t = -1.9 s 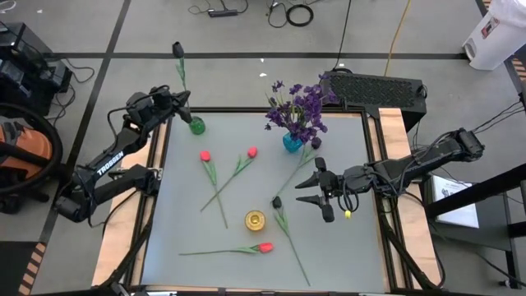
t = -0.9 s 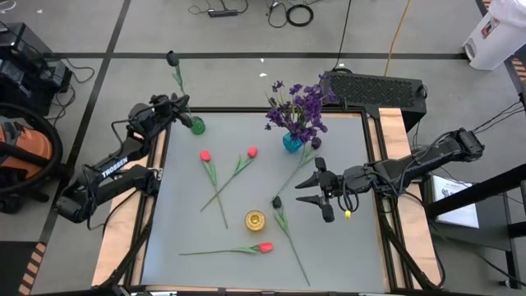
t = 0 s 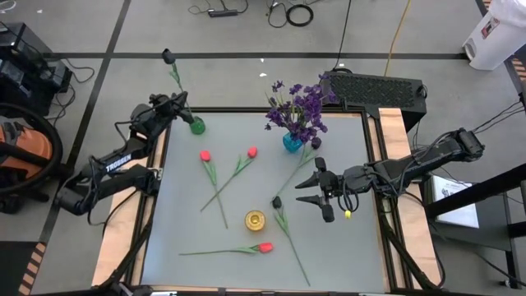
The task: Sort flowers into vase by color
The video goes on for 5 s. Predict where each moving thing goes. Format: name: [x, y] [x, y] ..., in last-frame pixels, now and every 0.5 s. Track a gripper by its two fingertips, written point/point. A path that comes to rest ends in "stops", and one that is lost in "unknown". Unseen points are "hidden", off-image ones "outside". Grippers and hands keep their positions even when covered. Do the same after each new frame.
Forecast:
black tulip: [178, 81] [180, 81] [181, 81] [183, 82] [188, 85] [192, 88] stops
robot's left gripper: [187, 92]/[187, 93] [189, 93]/[189, 93] [189, 93]/[189, 93] [190, 95]/[190, 95] [194, 99]/[194, 99] [195, 104]/[197, 106] [194, 104]/[197, 106] [200, 119]/[203, 121] [214, 136]/[216, 138] [222, 154]/[223, 157] [225, 175]/[225, 178]

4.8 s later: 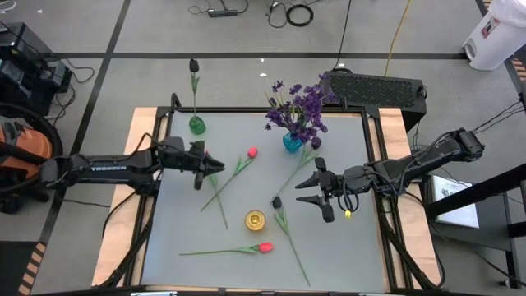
robot's left gripper: [224, 166]/[224, 170] [226, 183]/[224, 187] stops
robot's right gripper: [296, 199]/[295, 189] [296, 198]/[295, 189] [295, 208]/[295, 200] [289, 216]/[292, 209] [288, 217]/[292, 212] [288, 225]/[292, 220] [278, 237]/[282, 230] [282, 229]/[287, 222] [281, 227]/[287, 220] [282, 229]/[288, 222] [284, 226]/[285, 225]

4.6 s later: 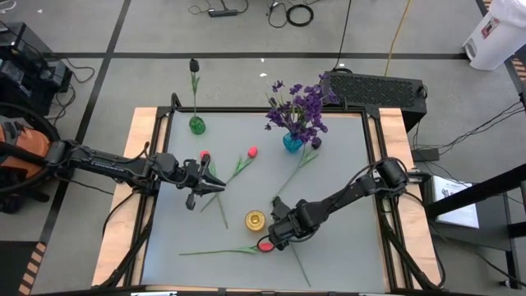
black tulip: [288, 234] [293, 232] [294, 230] [291, 206] [283, 185] [260, 179] [242, 176] [234, 176] stops
robot's left gripper: [225, 186]/[224, 190] [225, 186]/[224, 190] [225, 186]/[224, 190] [226, 185]/[224, 190] [226, 184]/[225, 188] [224, 178]/[223, 183] [221, 172]/[220, 177] [234, 174]/[233, 179] [239, 175]/[238, 180] stops
robot's right gripper: [282, 229]/[287, 222] [285, 225]/[285, 225] [287, 224]/[287, 224] [291, 205]/[291, 205] [282, 182]/[282, 182] [260, 172]/[260, 172] [239, 173]/[239, 173] [228, 172]/[228, 172] stops

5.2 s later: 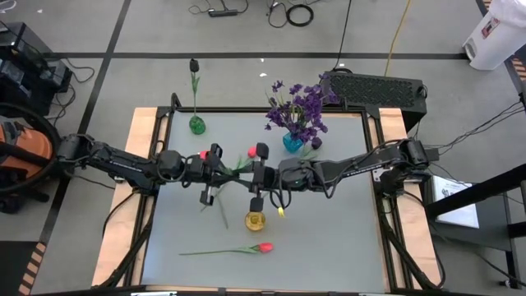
black tulip: [233, 175] [231, 165] [208, 142] [185, 120] [181, 108] [181, 98] [183, 93] [186, 94] [186, 103] [186, 119] [185, 123]
robot's left gripper: [239, 176]/[239, 176] [239, 163]/[239, 163] [218, 134]/[219, 134] [190, 111]/[191, 112] [186, 104]/[187, 104] [186, 97]/[187, 97] [189, 93]/[190, 94] [192, 95]/[192, 95] [189, 98]/[194, 101] [183, 103]/[189, 107] [177, 111]/[183, 115]
robot's right gripper: [230, 178]/[231, 173] [248, 179]/[251, 169] [278, 188]/[281, 179] [303, 184]/[308, 176] [303, 179]/[310, 173] [293, 186]/[299, 179] [290, 186]/[296, 179] stops

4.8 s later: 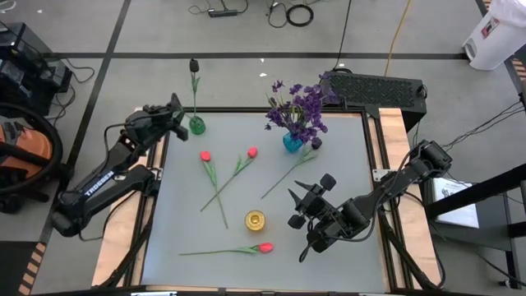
robot's left gripper: [179, 108]/[185, 112] [175, 116]/[181, 120] [186, 128]/[189, 132] [193, 138]/[196, 142] [199, 146]/[198, 153] [213, 159]/[212, 167] [232, 166]/[232, 174] [242, 169]/[242, 177] stops
robot's right gripper: [290, 188]/[295, 181] [290, 188]/[295, 181] [289, 186]/[294, 180] [290, 184]/[296, 178] [293, 183]/[298, 177] [304, 180]/[310, 173] [328, 175]/[333, 168] [347, 162]/[352, 156] [343, 165]/[347, 163] [332, 172]/[336, 173] [327, 164]/[332, 166]

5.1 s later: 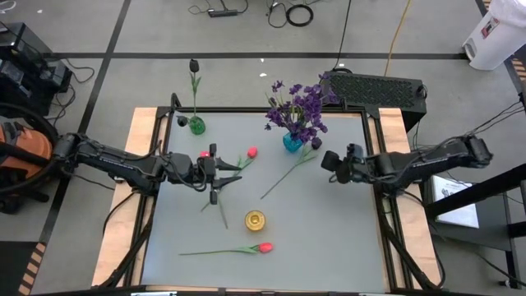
robot's right gripper: [325, 162]/[330, 164] [316, 159]/[321, 161] [311, 156]/[316, 159] [310, 151]/[315, 153] [312, 146]/[317, 149] [315, 143]/[321, 145] [316, 142]/[322, 144] [316, 141]/[322, 143] [315, 141]/[321, 144] [316, 142]/[320, 144] [319, 144]/[319, 144]

